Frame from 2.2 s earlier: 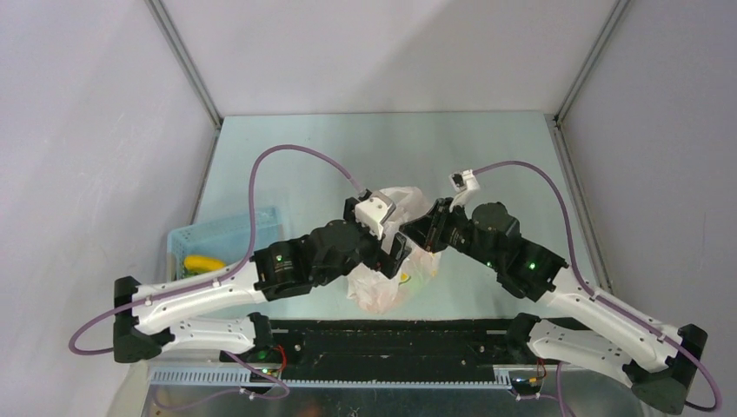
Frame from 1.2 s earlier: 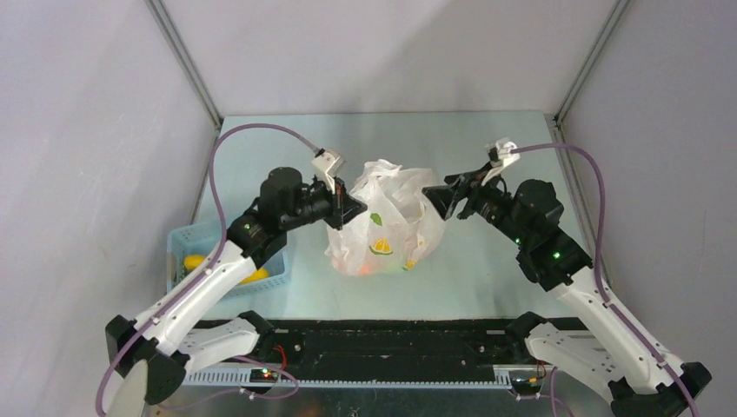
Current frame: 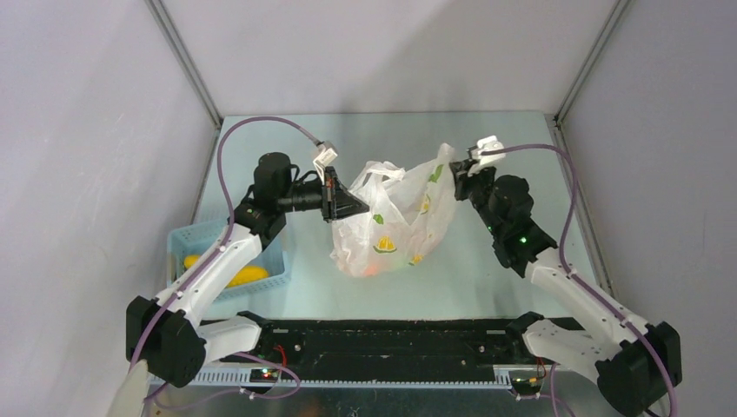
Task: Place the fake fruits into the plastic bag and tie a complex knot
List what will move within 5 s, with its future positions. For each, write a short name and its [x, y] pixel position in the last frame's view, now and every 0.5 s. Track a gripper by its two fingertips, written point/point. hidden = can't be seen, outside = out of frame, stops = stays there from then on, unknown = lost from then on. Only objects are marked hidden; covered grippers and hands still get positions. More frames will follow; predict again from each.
white plastic bag with fruit print: [394, 218] [400, 221] [402, 227] [397, 232] [397, 232] [398, 231] [401, 228] [403, 227] [403, 227] [402, 231] [400, 238]
robot's left gripper: [369, 207]/[369, 207] [371, 210]/[371, 210] [372, 218]/[372, 218] [371, 226]/[371, 226] [371, 227]/[371, 227] [361, 206]/[374, 225] [361, 169]/[385, 203] [392, 169]/[413, 206] [416, 202]/[416, 202] [405, 230]/[405, 230] [400, 256]/[400, 256]
robot's right gripper: [452, 162]/[452, 162] [467, 184]/[487, 181] [440, 184]/[468, 160] [398, 209]/[414, 176] [400, 201]/[408, 185] [408, 197]/[408, 197] [415, 193]/[415, 193] [410, 192]/[410, 192] [412, 186]/[414, 186] [416, 214]/[428, 183] [401, 243]/[401, 203]

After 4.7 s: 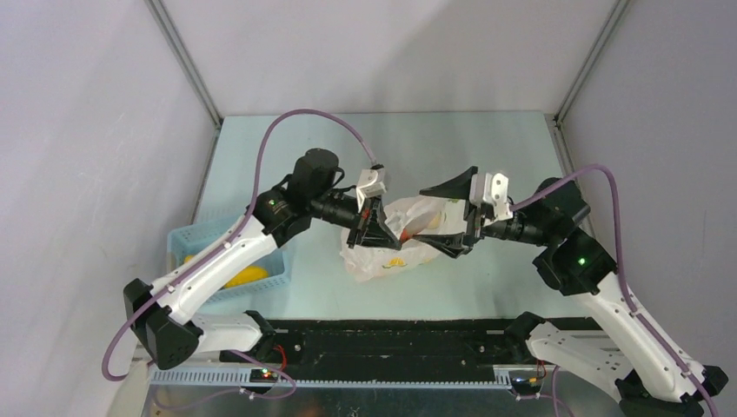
white plastic bag with fruit print: [400, 237] [401, 238] [401, 238] [400, 236] [399, 231] [398, 228] [398, 229] [398, 228] [398, 227] [397, 224] [396, 220]
robot's left gripper: [401, 246]/[401, 246] [399, 259]/[399, 259] [398, 262]/[398, 262] [401, 241]/[397, 266] [373, 194]/[391, 230] [379, 185]/[409, 214] [393, 197]/[393, 197] [383, 196]/[383, 196] [380, 199]/[380, 199] [377, 201]/[377, 201] [373, 195]/[373, 195]
robot's right gripper: [411, 232]/[418, 192] [398, 249]/[394, 213] [395, 251]/[390, 226] [393, 235]/[393, 235] [394, 200]/[394, 200] [400, 185]/[400, 185] [397, 186]/[399, 186] [417, 185]/[446, 167] [449, 189]/[480, 175] [439, 189]/[464, 174] [442, 163]/[442, 163]

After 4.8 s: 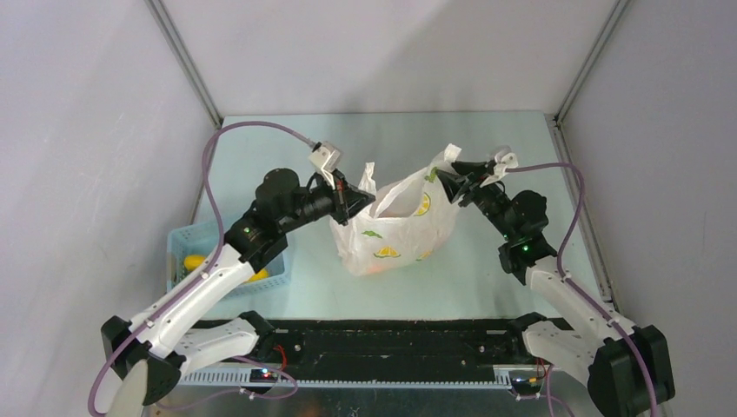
white plastic bag with fruit print: [396, 219] [396, 222] [404, 236] [406, 242] [404, 245] [404, 246] [405, 248] [406, 251] stops
robot's left gripper: [374, 196]/[374, 196] [369, 189]/[369, 189] [379, 205]/[379, 205] [387, 215]/[387, 215] [391, 220]/[394, 226] [386, 219]/[395, 241] [392, 221]/[398, 235] [396, 234]/[396, 234] stops
robot's right gripper: [438, 168]/[450, 161] [442, 173]/[442, 173] [428, 201]/[428, 201] [413, 221]/[413, 221] [404, 223]/[404, 223] [403, 218]/[403, 218] [397, 224]/[397, 224] [408, 223]/[412, 209] [399, 201]/[406, 190] [386, 203]/[390, 198] [385, 210]/[388, 207]

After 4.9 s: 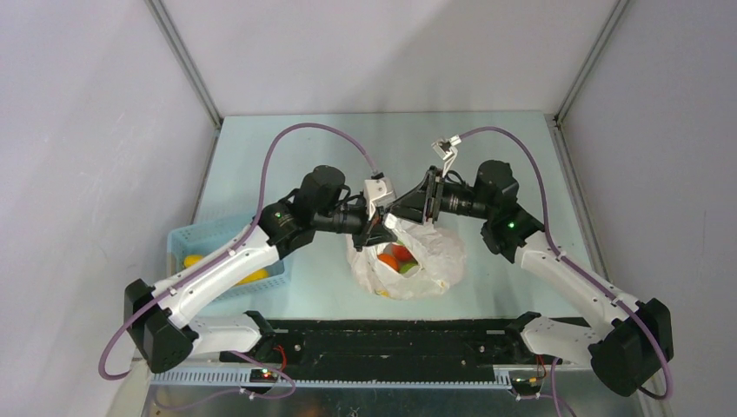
robot's left gripper: [397, 238]/[397, 238] [382, 217]/[396, 246] [373, 194]/[395, 218] [386, 205]/[392, 210] [382, 212]/[382, 212] [379, 214]/[379, 214] [376, 206]/[376, 206] [371, 207]/[373, 207] [364, 192]/[387, 208] [375, 206]/[397, 225] [382, 218]/[395, 230]
robot's right gripper: [385, 210]/[389, 206] [388, 207]/[388, 207] [388, 205]/[388, 205] [392, 205]/[392, 205] [398, 201]/[398, 201] [402, 202]/[402, 202] [387, 244]/[387, 244] [396, 252]/[396, 252] stops

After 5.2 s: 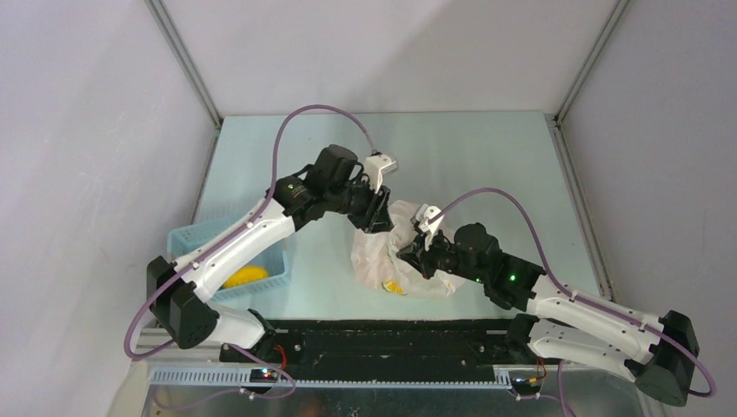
white plastic bag with fruit print: [404, 250] [408, 249] [407, 242] [408, 241] [408, 240] stops
robot's left gripper: [387, 222]/[393, 228] [391, 228]/[391, 228] [390, 219]/[390, 219] [389, 216]/[389, 216] [391, 219]/[391, 219] [399, 215]/[399, 215] [397, 206]/[397, 206] stops
robot's right gripper: [397, 253]/[397, 253] [418, 242]/[418, 242] [428, 248]/[448, 227] [414, 238]/[439, 211] [412, 213]/[431, 196] [433, 192]/[433, 192] [441, 210]/[468, 197] [438, 183]/[460, 185] [410, 174]/[435, 182] [415, 175]/[437, 180] [412, 176]/[412, 176]

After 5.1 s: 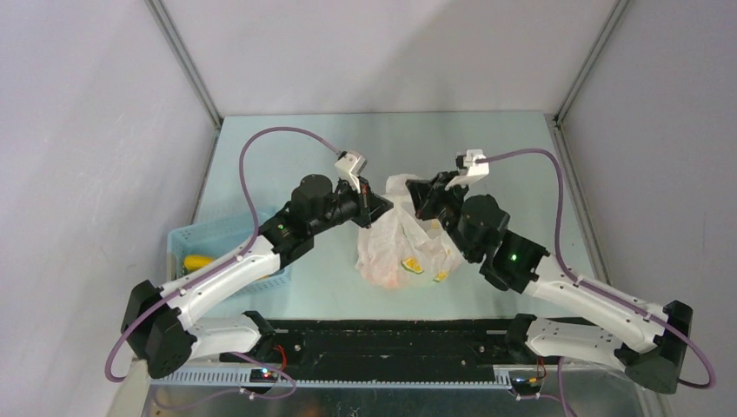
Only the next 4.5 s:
robot's left gripper: [392, 204]/[392, 204] [393, 208]/[393, 208] [399, 215]/[399, 215] [399, 213]/[399, 213] [395, 210]/[395, 210] [387, 198]/[397, 203] [390, 178]/[414, 193] [392, 198]/[415, 212] [398, 215]/[405, 220] [400, 222]/[400, 222]
robot's right gripper: [409, 180]/[409, 180] [411, 225]/[411, 225] [413, 217]/[413, 217] [416, 220]/[416, 220] [422, 221]/[422, 221] [424, 220]/[424, 220] [421, 220]/[421, 220] [422, 221]/[422, 221] [424, 221]/[424, 221] [431, 226]/[447, 223]

